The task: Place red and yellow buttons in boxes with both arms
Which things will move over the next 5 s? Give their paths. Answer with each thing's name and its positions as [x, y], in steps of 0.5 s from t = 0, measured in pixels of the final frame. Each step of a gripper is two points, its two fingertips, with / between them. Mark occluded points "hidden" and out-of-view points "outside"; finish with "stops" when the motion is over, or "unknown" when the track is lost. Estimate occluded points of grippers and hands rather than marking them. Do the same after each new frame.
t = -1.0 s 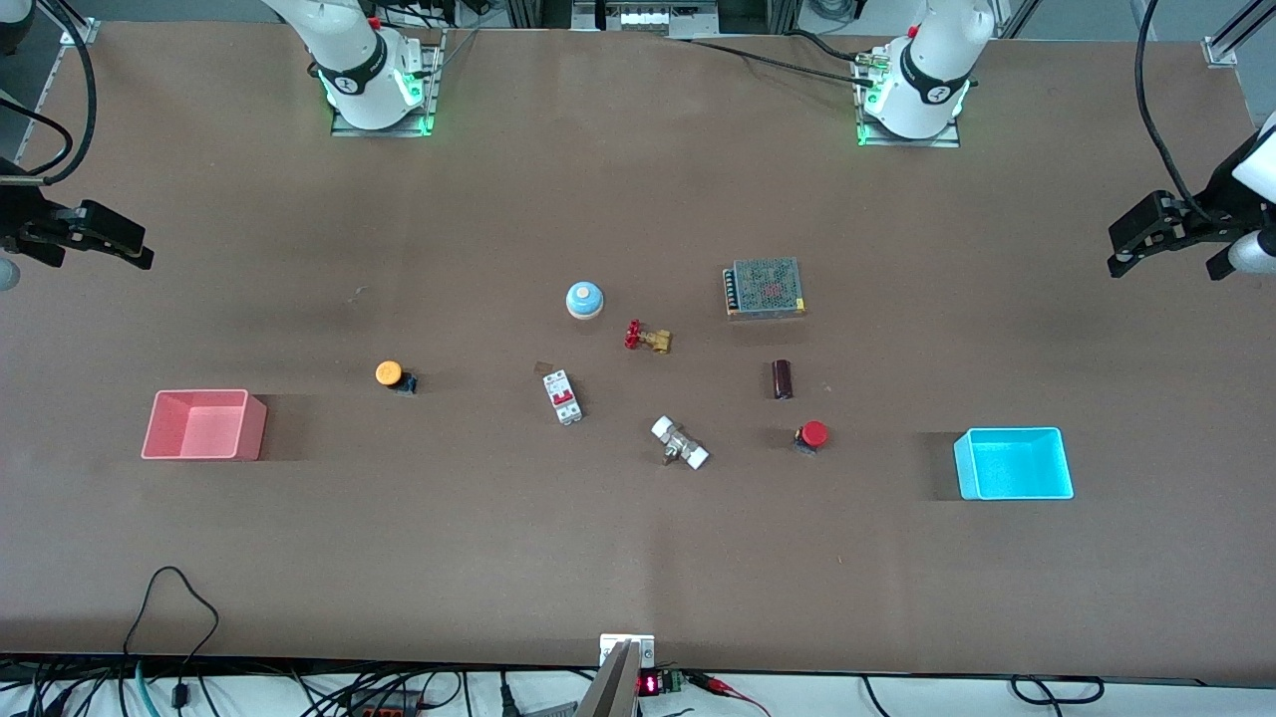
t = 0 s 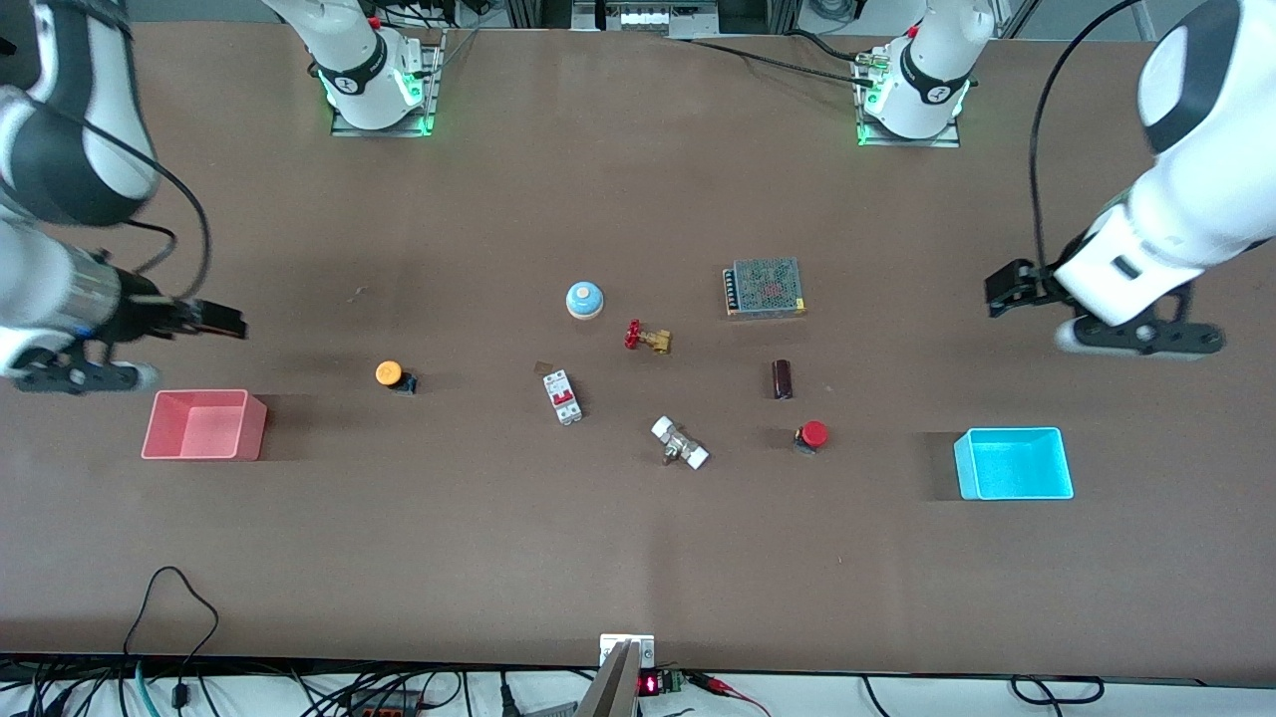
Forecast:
yellow push button: [395, 376] [395, 376] [395, 376] [395, 376] [395, 376] [395, 376] [395, 376] [392, 382] [305, 391] [211, 401] [201, 411]
red push button: [809, 436] [809, 436] [809, 436] [809, 436] [809, 436] [809, 436] [824, 441] [883, 449] [971, 452] [1021, 453] [1016, 456]
robot's left gripper: [995, 309]/[1073, 314] [904, 364]/[973, 369] [829, 415]/[891, 415] [787, 435]/[842, 432] [781, 432]/[832, 429] [792, 432]/[819, 430] [805, 440]/[826, 439] [876, 446]/[899, 445] [968, 446]/[991, 449] [1019, 445]/[1042, 450] [1004, 452]/[1025, 456]
robot's right gripper: [172, 332]/[239, 332] [291, 373]/[349, 368] [334, 384]/[389, 378] [361, 380]/[414, 374] [364, 372]/[416, 366] [361, 374]/[413, 369] [370, 374]/[408, 371] [380, 376]/[402, 374] [312, 401]/[337, 401] [161, 385]/[190, 384] [173, 397]/[200, 396]

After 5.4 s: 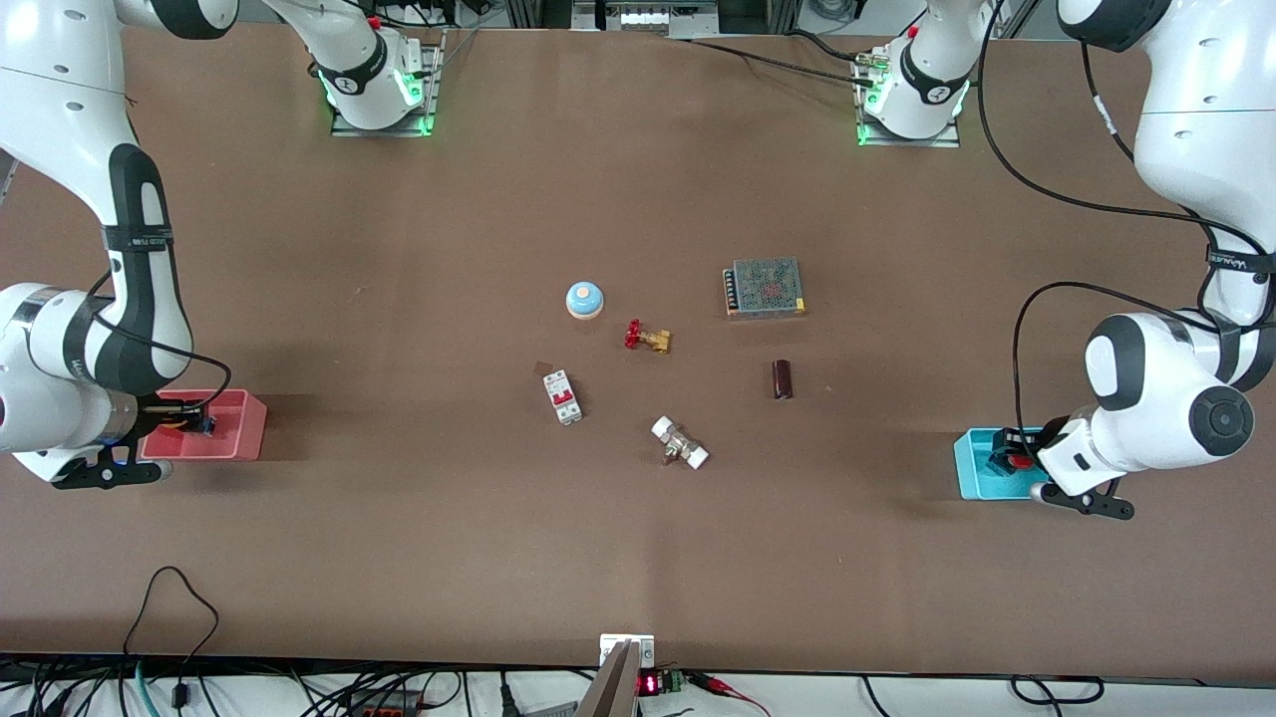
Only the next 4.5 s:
robot's left gripper: [999, 451]/[1021, 456] [991, 452]/[1039, 462] [1013, 465]/[1071, 471] [1031, 433]/[1098, 434] [1063, 387]/[1140, 388] [1066, 332]/[1144, 335] [1062, 301]/[1141, 305] [1072, 297]/[1153, 301] [1079, 297]/[1160, 301] [1090, 297]/[1171, 300]
robot's right gripper: [175, 414]/[201, 412] [185, 412]/[210, 410] [197, 419]/[221, 418] [202, 421]/[226, 418] [163, 435]/[219, 430] [85, 420]/[152, 415] [104, 349]/[174, 346] [41, 287]/[121, 291] [46, 282]/[125, 286] [55, 266]/[134, 269]

